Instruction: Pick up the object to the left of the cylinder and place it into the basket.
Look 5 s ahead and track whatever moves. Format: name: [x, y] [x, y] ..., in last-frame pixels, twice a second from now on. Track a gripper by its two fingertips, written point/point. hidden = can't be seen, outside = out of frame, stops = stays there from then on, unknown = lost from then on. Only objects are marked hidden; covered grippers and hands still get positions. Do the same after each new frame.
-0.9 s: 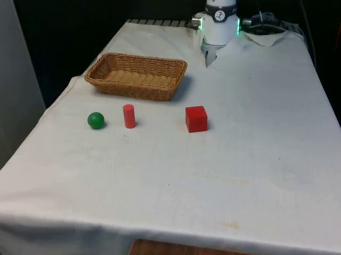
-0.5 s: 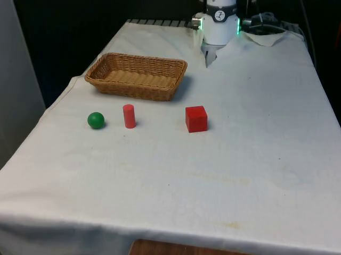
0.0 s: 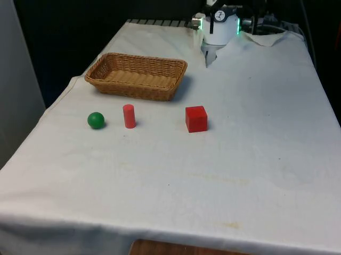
red cube: [197, 119] [197, 119] [197, 119] [197, 119] [197, 119] [196, 119] [194, 120] [191, 117] [189, 99] [186, 79] [183, 64]
black two-finger gripper: [211, 33]/[253, 35] [210, 51]/[251, 52] [204, 67]/[243, 68] [194, 83]/[231, 83] [183, 99]/[218, 98] [177, 114]/[209, 112] [179, 121]/[204, 119] [180, 118]/[201, 116] [178, 100]/[199, 99] [175, 82]/[197, 80] [172, 67]/[193, 64]

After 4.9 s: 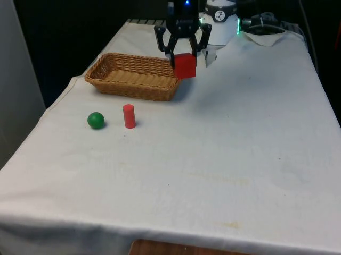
red cube: [184, 66] [178, 58] [170, 58] [162, 57] [152, 57] [146, 57] [136, 60] [137, 63] [138, 66] [140, 69] [142, 70]
black two-finger gripper: [173, 68]/[194, 66] [168, 61]/[189, 58] [160, 60]/[180, 58] [152, 60]/[171, 58] [143, 59]/[161, 57] [136, 59]/[155, 57] [127, 63]/[144, 61] [128, 65]/[146, 64] [129, 68]/[147, 66] [127, 68]/[151, 66] [125, 67]/[154, 64]

